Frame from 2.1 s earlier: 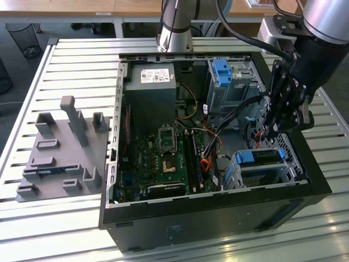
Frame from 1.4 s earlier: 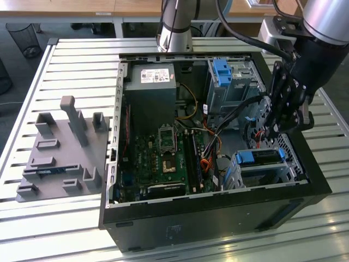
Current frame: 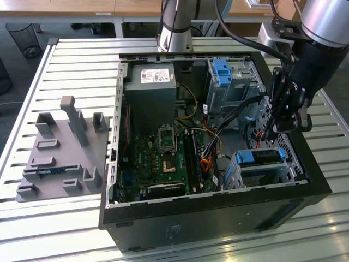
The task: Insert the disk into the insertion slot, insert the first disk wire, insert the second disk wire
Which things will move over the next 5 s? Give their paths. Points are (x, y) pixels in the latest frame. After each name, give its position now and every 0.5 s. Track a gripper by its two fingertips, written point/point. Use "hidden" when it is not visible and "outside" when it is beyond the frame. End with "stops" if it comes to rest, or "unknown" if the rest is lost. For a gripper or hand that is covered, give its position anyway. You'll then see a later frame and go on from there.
black robot gripper: (264, 137)/(266, 140) (264, 137)/(265, 140) (263, 137)/(264, 140) (263, 138)/(264, 140) (264, 139)/(265, 142) (264, 140)/(266, 143) (265, 142)/(266, 145) (265, 144)/(266, 147) (265, 145)/(267, 148) stops

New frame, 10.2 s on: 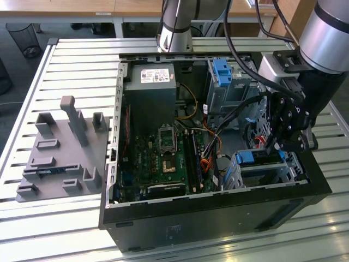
black robot gripper: (265, 152)/(266, 155) (265, 152)/(267, 155) (266, 152)/(267, 155) (266, 151)/(268, 155) (267, 149)/(269, 153) (267, 147)/(269, 152) (268, 144)/(270, 151) (268, 142)/(271, 150) stops

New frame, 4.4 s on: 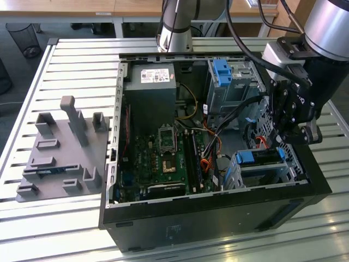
black robot gripper: (268, 141)/(271, 150) (267, 141)/(269, 150) (264, 140)/(266, 149) (262, 139)/(264, 149) (262, 137)/(264, 146) (259, 135)/(262, 144) (255, 135)/(257, 144) (253, 133)/(256, 142) (253, 129)/(255, 137) (251, 124)/(253, 132) (249, 118)/(252, 127)

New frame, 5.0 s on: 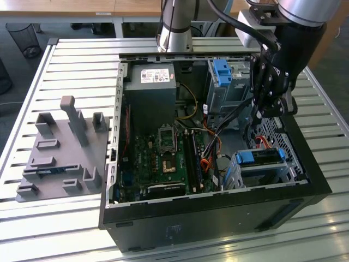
black robot gripper: (249, 118)/(252, 127) (249, 118)/(252, 127) (248, 118)/(251, 126) (248, 118)/(251, 127) (247, 119)/(250, 128) (247, 120)/(250, 129) (247, 122)/(249, 130) (246, 124)/(249, 132) (246, 126)/(249, 135) (245, 128)/(248, 136) (245, 130)/(247, 138)

